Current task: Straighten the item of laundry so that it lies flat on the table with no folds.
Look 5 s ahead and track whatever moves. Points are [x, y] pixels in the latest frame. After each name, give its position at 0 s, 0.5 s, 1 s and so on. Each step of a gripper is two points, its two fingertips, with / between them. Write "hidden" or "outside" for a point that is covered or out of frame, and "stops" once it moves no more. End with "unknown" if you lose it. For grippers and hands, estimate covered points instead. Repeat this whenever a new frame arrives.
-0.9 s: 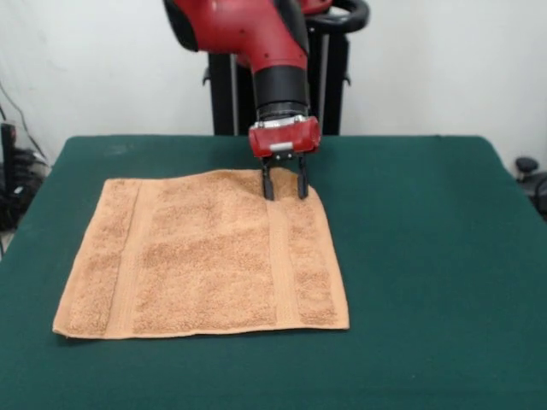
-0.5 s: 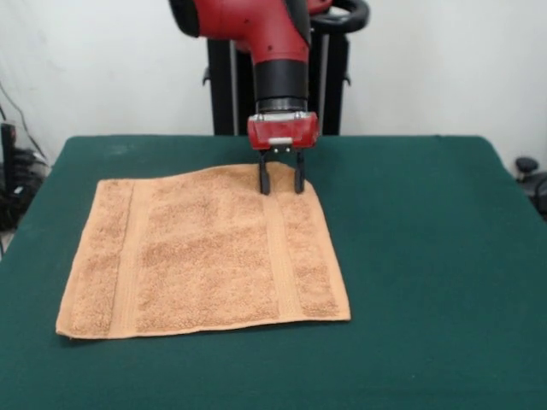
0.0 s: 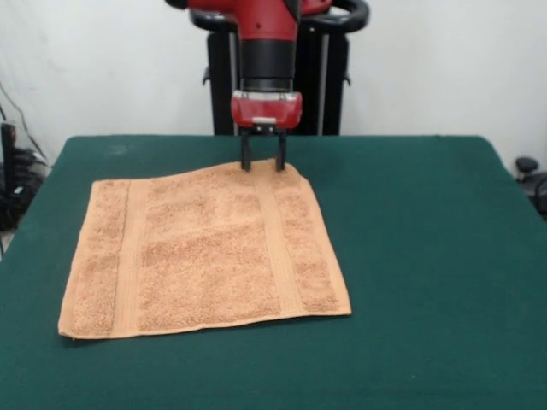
peach towel: [203, 249] [203, 249] [203, 249] [203, 249] [203, 249] [200, 252] [193, 262] [179, 284] [171, 297] stops
gripper: [275, 165]/[250, 164] [248, 136]/[224, 131] [267, 140]/[242, 137] [281, 173]/[254, 169] [255, 193]/[228, 186] [204, 239]/[179, 230] [182, 266]/[158, 256] [168, 289]/[143, 278] [155, 305]/[131, 293] [175, 248]/[158, 232] [202, 232]/[183, 217]

